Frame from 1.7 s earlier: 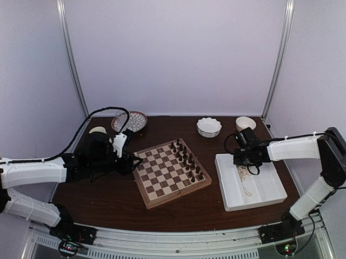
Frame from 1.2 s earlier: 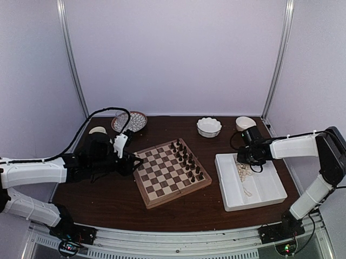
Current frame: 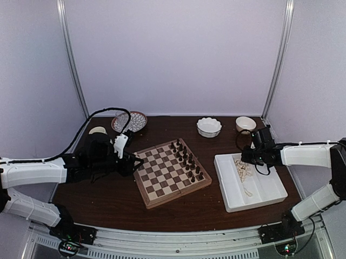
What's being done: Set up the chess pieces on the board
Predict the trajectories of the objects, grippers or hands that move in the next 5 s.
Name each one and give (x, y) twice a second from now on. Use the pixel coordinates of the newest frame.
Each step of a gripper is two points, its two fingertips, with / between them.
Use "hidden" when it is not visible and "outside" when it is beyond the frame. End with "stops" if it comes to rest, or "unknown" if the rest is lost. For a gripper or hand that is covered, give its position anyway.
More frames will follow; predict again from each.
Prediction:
white chess pawn: (241, 161) hidden hidden hidden hidden hidden (157, 186) (157, 182) (158, 180) hidden hidden
robot's left gripper: (135, 157)/(143, 162) (136, 157)/(143, 162) (129, 153)/(138, 157) (124, 151)/(133, 154) (124, 152)/(133, 155) (125, 154)/(135, 158) (137, 171)/(145, 177) (151, 178)/(157, 186) (155, 177)/(162, 184) (159, 181)/(165, 187) (156, 180)/(162, 187)
robot's right gripper: (244, 155)/(245, 156) (223, 152)/(224, 152) (180, 171)/(182, 170) (155, 181)/(156, 180) (154, 184)/(157, 182) (154, 183)/(160, 178) (203, 138)/(210, 136) (211, 143)/(219, 142) (212, 142)/(219, 141) (213, 142)/(221, 141) (214, 141)/(222, 140)

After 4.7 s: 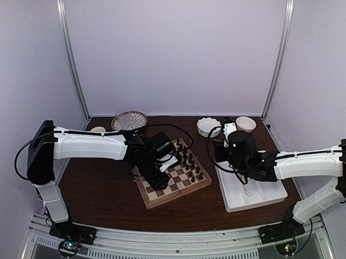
white chess pawn: hidden hidden hidden (125, 186) (112, 187) (120, 187) (126, 183) (129, 180) hidden hidden hidden
robot's left gripper: (159, 181)/(165, 188) (156, 181)/(161, 187) (158, 182)/(160, 184) (156, 179)/(159, 183) (117, 169)/(128, 174) (112, 177)/(124, 181) (111, 185)/(124, 188) (116, 186)/(128, 188) (119, 179)/(131, 180) (122, 179)/(133, 181) (125, 179)/(133, 180)

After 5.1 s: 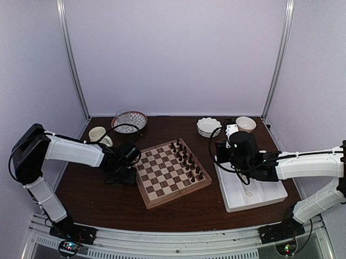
robot's left gripper: (125, 179)/(133, 180) (124, 179)/(131, 181) (125, 174)/(132, 177) (141, 167)/(147, 172) (149, 170)/(155, 179) (149, 171)/(157, 180) (142, 175)/(150, 180) (135, 176)/(150, 180) (142, 176)/(154, 177) (143, 177)/(152, 178) (142, 178)/(149, 179)
robot's right gripper: (216, 143)/(224, 142) (216, 143)/(224, 142) (217, 143)/(225, 142) (219, 141)/(227, 140) (225, 140)/(233, 139) stops

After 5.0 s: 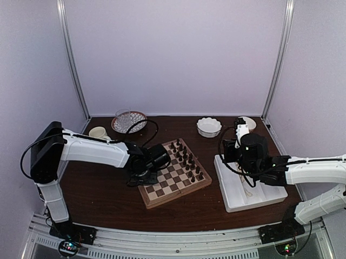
robot's left gripper: (142, 178)/(149, 179) (141, 177)/(145, 178) (144, 177)/(147, 178) (150, 179)/(153, 180) (155, 177)/(157, 179) (156, 180)/(158, 183) (158, 178)/(160, 181) (160, 180)/(162, 183) (159, 179)/(161, 182) stops
robot's right gripper: (224, 141)/(231, 140) (224, 141)/(231, 141) (216, 143)/(224, 142) (186, 156)/(192, 153) (173, 168)/(178, 166) (163, 176)/(167, 175) (159, 181)/(163, 181) (159, 177)/(162, 178) (158, 176)/(162, 177) (159, 178)/(161, 179) (159, 179)/(160, 179)

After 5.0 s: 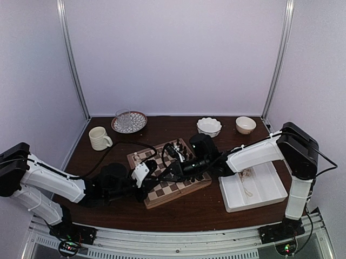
robot's left gripper: (157, 179)/(159, 182) (154, 174)/(163, 185) (142, 178)/(152, 186) (139, 183)/(149, 190) (150, 178)/(160, 185) (162, 176)/(171, 182) (164, 177)/(171, 182) (167, 178)/(173, 181) (169, 179)/(171, 180) (158, 166)/(160, 168) (146, 150)/(147, 151)
robot's right gripper: (159, 179)/(160, 179) (165, 182)/(166, 182) (169, 179)/(170, 178) (169, 180)/(173, 177) (177, 171)/(183, 168) (209, 150)/(216, 148) (212, 147)/(219, 145) stops

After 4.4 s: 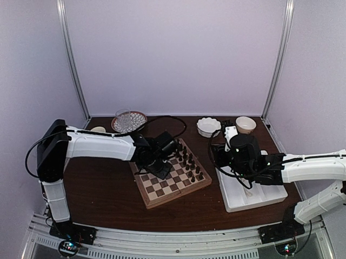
robot's left gripper: (160, 170)/(162, 171) (146, 152)/(148, 153) (145, 148)/(147, 149) (144, 149)/(146, 150) (143, 151)/(145, 151) (143, 151)/(145, 152) (142, 152)/(144, 153) (141, 151)/(145, 153) (142, 148)/(149, 151) (140, 131)/(151, 135) (127, 145)/(140, 149)
robot's right gripper: (212, 147)/(219, 145) (211, 147)/(218, 146) (211, 148)/(218, 146) (211, 148)/(217, 147) (211, 148)/(217, 147) (210, 148)/(217, 147) (210, 148)/(217, 147) (210, 149)/(217, 148) (210, 149)/(217, 148) (213, 147)/(219, 146) (230, 151)/(236, 151)

